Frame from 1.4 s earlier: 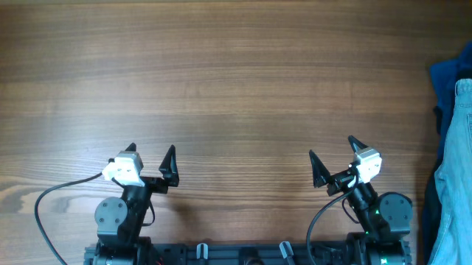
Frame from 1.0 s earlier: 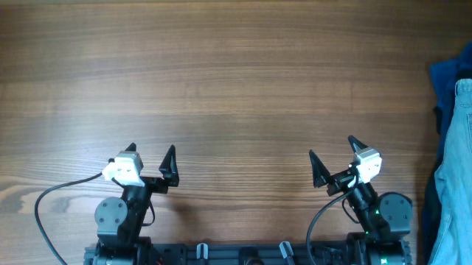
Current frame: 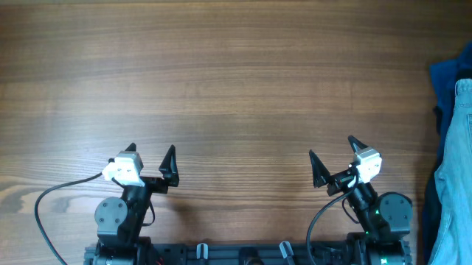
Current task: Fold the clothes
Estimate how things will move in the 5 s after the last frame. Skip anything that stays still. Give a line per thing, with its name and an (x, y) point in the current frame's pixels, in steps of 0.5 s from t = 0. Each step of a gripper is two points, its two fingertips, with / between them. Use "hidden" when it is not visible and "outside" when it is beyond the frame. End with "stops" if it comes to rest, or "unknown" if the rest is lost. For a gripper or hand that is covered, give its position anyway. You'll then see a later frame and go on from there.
robot's left gripper: (136, 144)/(172, 146) (153, 143)/(187, 154) (138, 119)/(175, 122) (144, 102)/(179, 93) (143, 103)/(179, 94) (143, 103)/(179, 95) (143, 102)/(179, 93) (143, 103)/(179, 95) (142, 103)/(178, 94) stops
robot's right gripper: (312, 150)/(348, 137) (311, 149)/(340, 135) (313, 119)/(340, 117) (341, 66)/(372, 80) (436, 97)/(461, 120) (440, 107)/(466, 128) (457, 100)/outside (451, 116)/(471, 130) (449, 90)/(449, 90) (448, 78)/outside (467, 121)/(471, 125)

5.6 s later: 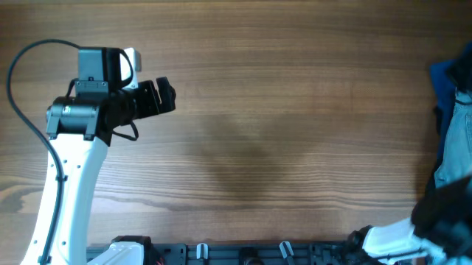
light blue denim shorts: (457, 179) (457, 179) (457, 180) (458, 183) (437, 172) (341, 128) (301, 122) (291, 122) (291, 122) (301, 127) (310, 132)
robot's left gripper: (135, 100)/(173, 91) (126, 99)/(166, 89) (126, 96)/(165, 87) (126, 96)/(165, 87) (126, 96)/(165, 87) (118, 92)/(159, 82) (107, 92)/(149, 81) (127, 109)/(165, 99) (174, 117)/(187, 111) (166, 122)/(195, 108) (189, 117)/(216, 106)
robot's right gripper: (453, 65)/(453, 65) (434, 92)/(462, 116) (458, 125)/outside (471, 137)/outside (466, 105)/(467, 105) (310, 62)/(311, 63) (231, 101)/(248, 99) (341, 81)/(366, 92) (361, 116)/(363, 118) (361, 139)/(361, 140) (388, 141)/(390, 144)

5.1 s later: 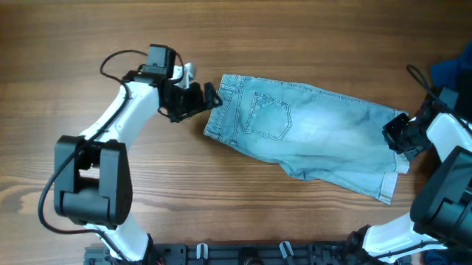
light blue denim shorts: (312, 132) (312, 132) (232, 110) (249, 108) (260, 111) (260, 111) (237, 106) (118, 81) (111, 84) stops
robot's left gripper: (194, 112)/(221, 103) (223, 117)/(225, 116) (151, 82)/(152, 81) (262, 88)/(263, 88) (221, 98)/(257, 104) (204, 117)/(231, 111) (218, 116)/(218, 116) (84, 95)/(85, 95) (51, 102)/(75, 80) (97, 112)/(142, 106) (98, 120)/(146, 116)
robot's right gripper: (387, 140)/(390, 143) (380, 141)/(383, 145) (370, 136)/(373, 141) (366, 134)/(370, 139) (366, 135)/(369, 140) (365, 135)/(370, 141) (365, 136)/(369, 142) (364, 137)/(369, 143) (354, 125)/(360, 131) (351, 114)/(383, 106) (349, 103)/(365, 114)

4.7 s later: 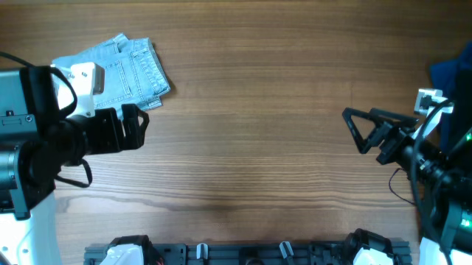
robot's left gripper: (100, 121)/(147, 117) (98, 120)/(145, 116) (98, 120)/(145, 116) (98, 120)/(145, 116) (98, 120)/(145, 116) (98, 120)/(145, 116) (96, 118)/(145, 115) (104, 75)/(159, 93) (133, 129)/(175, 144) (143, 137)/(181, 150) (143, 137)/(181, 150)
robot's right gripper: (346, 110)/(370, 111) (349, 101)/(363, 115) (309, 136)/(342, 99) (317, 167)/(359, 139) (304, 157)/(340, 133) (300, 158)/(336, 135) stops

